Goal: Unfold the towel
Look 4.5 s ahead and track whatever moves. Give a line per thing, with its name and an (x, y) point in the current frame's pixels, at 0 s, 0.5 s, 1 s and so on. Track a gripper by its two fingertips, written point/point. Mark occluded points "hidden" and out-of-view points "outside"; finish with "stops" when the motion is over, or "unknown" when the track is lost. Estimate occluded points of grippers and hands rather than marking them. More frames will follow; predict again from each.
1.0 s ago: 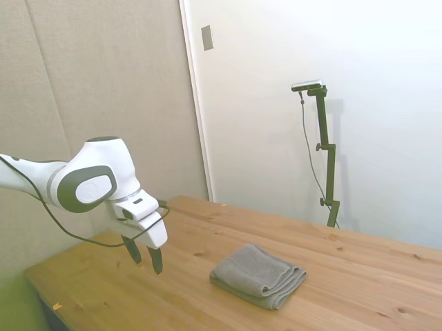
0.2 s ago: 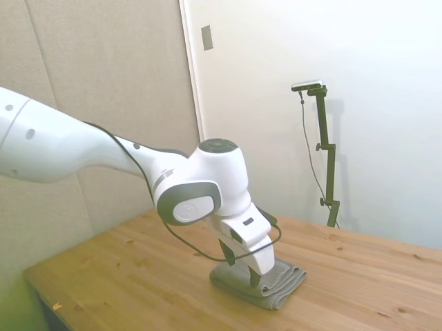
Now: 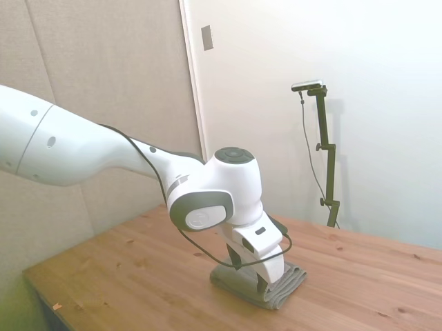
grey towel: (258, 276) (258, 276) (258, 276) (258, 276) (257, 275) (254, 271) (252, 267) (247, 263) (239, 268) (237, 269)
gripper: (261, 290)/(240, 268) (272, 296)/(250, 271) (270, 306)/(248, 280) (270, 305)/(248, 280) (266, 297)/(253, 283) (261, 288)/(259, 285) (242, 239)/(242, 239) (212, 216)/(212, 216) (183, 218)/(183, 218) (191, 228)/(182, 226)

